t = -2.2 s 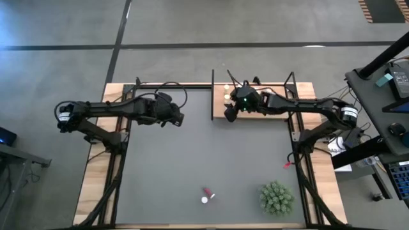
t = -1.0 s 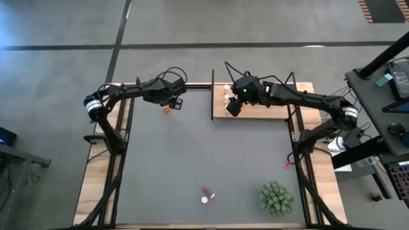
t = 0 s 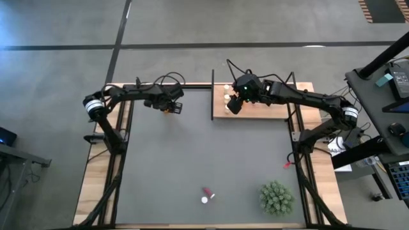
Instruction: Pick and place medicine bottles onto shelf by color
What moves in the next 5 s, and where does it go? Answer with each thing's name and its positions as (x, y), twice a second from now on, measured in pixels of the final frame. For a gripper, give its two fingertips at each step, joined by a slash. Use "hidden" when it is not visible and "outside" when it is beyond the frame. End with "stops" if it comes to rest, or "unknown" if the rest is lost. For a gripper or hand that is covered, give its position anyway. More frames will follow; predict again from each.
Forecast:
orange medicine bottle with white cap: (167, 109) (186, 116) (205, 124) (220, 135) hidden hidden hidden hidden (205, 137) stops
robot's left gripper: (163, 106)/(168, 108) (174, 113)/(180, 116) (201, 122)/(206, 125) (217, 134)/(222, 137) (214, 139)/(220, 143) (206, 138)/(212, 142) (203, 135)/(209, 139) (204, 134)/(211, 139) (199, 123)/(208, 129) (180, 122)/(188, 130) (187, 123)/(191, 130)
robot's right gripper: (230, 96)/(235, 89) (232, 98)/(237, 91) (229, 121)/(229, 113) (242, 128)/(241, 120) (244, 129)/(243, 121) (243, 129)/(243, 121) (242, 127)/(242, 120) (242, 127)/(242, 120) (241, 126)/(242, 119) (230, 126)/(233, 120) (212, 131)/(216, 125)

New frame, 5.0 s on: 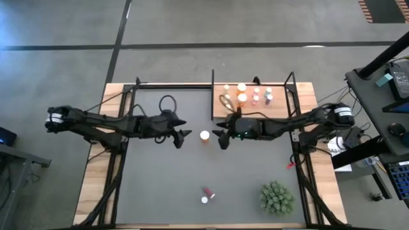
orange medicine bottle with white cap: (205, 137) (205, 137) (205, 136) (202, 136) (206, 133) (214, 129) (228, 123) (241, 117) (244, 114) (244, 111) (244, 110)
robot's right gripper: (212, 131)/(216, 125) (209, 139)/(213, 132) (204, 138)/(208, 131) (198, 137)/(202, 131) (196, 137)/(200, 131) (212, 129)/(216, 123) (235, 118)/(242, 115) (238, 116)/(244, 113) (239, 112)/(246, 110) stops

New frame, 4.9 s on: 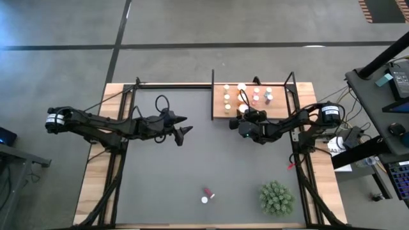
robot's left gripper: (187, 118)/(192, 126) (187, 118)/(192, 126) (187, 118)/(192, 126) (187, 119)/(192, 126) (187, 119)/(192, 126) (187, 119)/(192, 126) (187, 119)/(192, 126) (187, 119)/(192, 126) (187, 119)/(192, 126) (190, 129)/(194, 136) (190, 147)/(193, 151)
robot's right gripper: (237, 109)/(244, 108) (238, 108)/(244, 107) (238, 108)/(244, 107) (237, 109)/(245, 107) (232, 111)/(242, 107) (234, 112)/(245, 108) (237, 112)/(248, 108) (237, 118)/(247, 115) (230, 152)/(238, 146) (233, 183)/(236, 172) (224, 198)/(226, 184)

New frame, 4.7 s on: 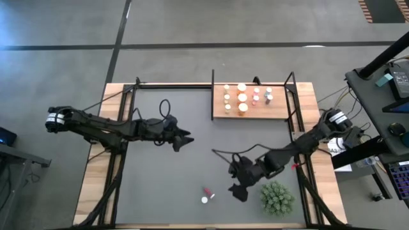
purple medicine bottle with white cap: (209, 193) (209, 193) (209, 193) (209, 193) (212, 191) (215, 189) (237, 169) hidden hidden (240, 113) (232, 115)
robot's left gripper: (191, 134)/(194, 139) (189, 153)/(191, 158) (184, 160)/(184, 165) (183, 159)/(181, 165) (183, 156)/(182, 162) (183, 156)/(182, 162) (184, 154)/(183, 159) (184, 142)/(186, 147) (202, 121)/(206, 134) (222, 114)/(225, 126) (228, 107)/(231, 119)
robot's right gripper: (229, 190)/(232, 178) (219, 200)/(223, 186) (210, 201)/(216, 189) (208, 199)/(214, 189) (211, 195)/(215, 188) (216, 191)/(218, 187) (238, 173)/(240, 168) (261, 151)/(264, 146) (260, 146)/(263, 142) (245, 123)/(249, 121) (236, 119)/(239, 116)

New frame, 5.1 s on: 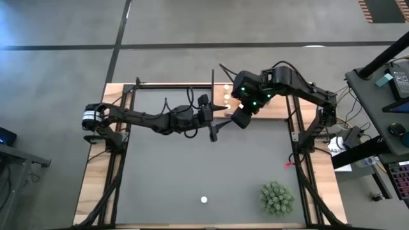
purple medicine bottle with white cap: (231, 115) (231, 115) (232, 108) (233, 101) (227, 85) (220, 67) (219, 73) (219, 75) (219, 75) (220, 75) (239, 70)
robot's left gripper: (228, 108)/(231, 120) (229, 112)/(230, 117) (229, 113)/(231, 117) (229, 104)/(231, 108) (225, 79)/(227, 83) (219, 68)/(222, 73) (221, 72)/(223, 77) (221, 74)/(223, 79) (221, 75)/(223, 80) (222, 75)/(224, 81) (227, 78)/(231, 89)
robot's right gripper: (237, 119)/(239, 116) (237, 119)/(239, 116) (236, 119)/(240, 113) (239, 109)/(242, 101) (232, 87)/(236, 75) (229, 85)/(232, 71) (222, 82)/(225, 67) (215, 83)/(218, 68) (216, 80)/(218, 71) (217, 79)/(218, 73) (233, 72)/(235, 66)

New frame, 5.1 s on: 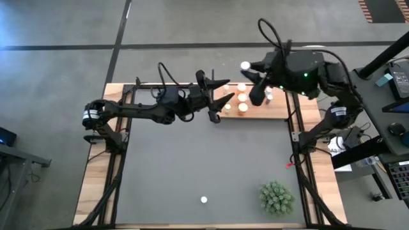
purple medicine bottle with white cap: (245, 68) hidden (262, 102) (266, 109) (269, 112) (272, 112) (275, 112) (265, 113) (269, 111) stops
robot's left gripper: (229, 80)/(234, 92) (222, 76)/(227, 86) (212, 74)/(218, 84) (212, 75)/(218, 85) (212, 76)/(218, 85) stops
robot's right gripper: (240, 71)/(243, 66) (266, 82)/(270, 79) (259, 102)/(263, 100) (265, 109)/(269, 108) (266, 112)/(270, 111) (270, 111)/(274, 111) (271, 110)/(275, 110) (262, 112)/(265, 110) (265, 110)/(269, 109) (268, 110)/(271, 109) (268, 110)/(272, 110)

